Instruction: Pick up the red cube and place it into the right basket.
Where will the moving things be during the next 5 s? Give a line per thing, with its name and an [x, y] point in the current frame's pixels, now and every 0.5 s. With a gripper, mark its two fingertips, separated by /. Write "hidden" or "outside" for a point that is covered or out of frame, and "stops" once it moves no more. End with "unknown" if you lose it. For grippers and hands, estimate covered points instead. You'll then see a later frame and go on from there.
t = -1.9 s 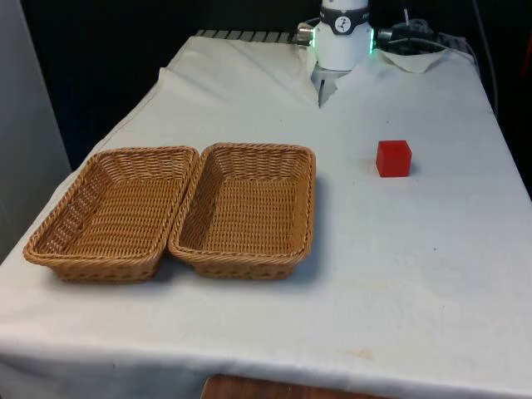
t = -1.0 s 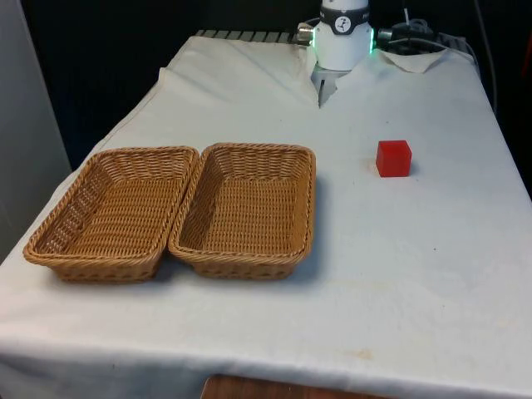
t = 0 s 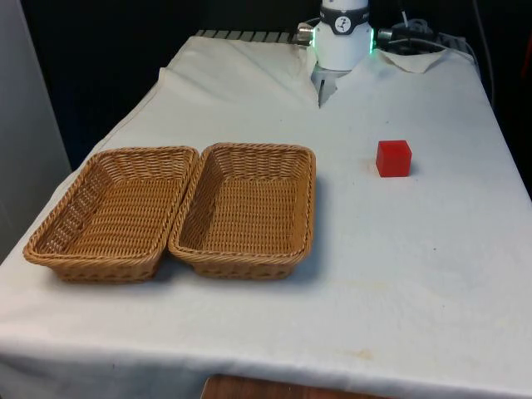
red cube: [393, 159] [393, 159] [393, 159] [393, 159] [393, 159] [393, 159] [393, 159] [393, 159] [395, 159] [401, 155] [399, 136]
black two-finger gripper: outside [392, 37]/[451, 33] [392, 64]/[450, 61] [385, 89]/[443, 86] [374, 110]/[430, 109] [372, 130]/[427, 130] [377, 149]/[431, 149] [376, 154]/[429, 154] [377, 159]/[425, 159] [384, 160]/[417, 160] [381, 140]/[415, 140]

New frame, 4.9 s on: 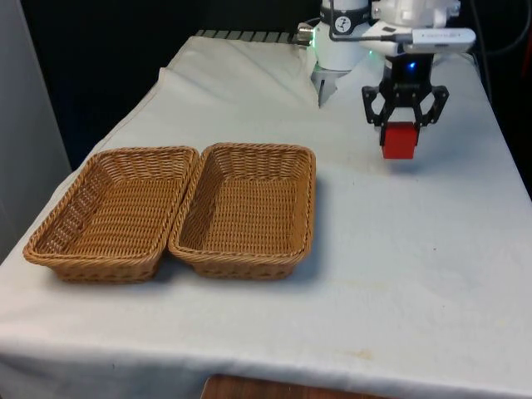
red cube: [400, 140] [396, 118] [390, 96] [369, 80] [336, 91] [305, 96] [274, 101] [239, 115] [209, 126] [186, 133] [163, 139]
black two-finger gripper: [382, 145]/[416, 145] [377, 122]/[413, 122] [370, 101]/[407, 100] [349, 86]/[387, 85] [317, 95]/[354, 96] [287, 99]/[323, 101] [257, 103]/[293, 107] [222, 116]/[258, 122] [194, 127]/[228, 134] [171, 133]/[205, 141] [148, 139]/[182, 147]

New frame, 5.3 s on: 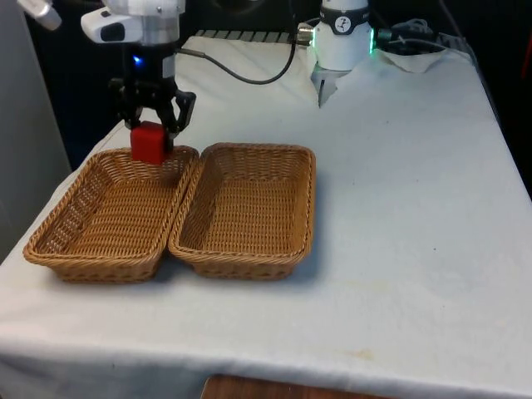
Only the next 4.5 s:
red cube: [149, 143] [139, 152] [129, 161] [120, 170] [121, 185] [121, 189] stops
black two-finger gripper: [135, 143]/[169, 151] [126, 151]/[159, 160] [116, 160]/[149, 169] [107, 168]/[139, 178] [97, 156]/[142, 172] [95, 146]/[142, 163] [116, 143]/[166, 158] [148, 144]/[200, 157] [178, 144]/[231, 155] [206, 142]/[262, 151]

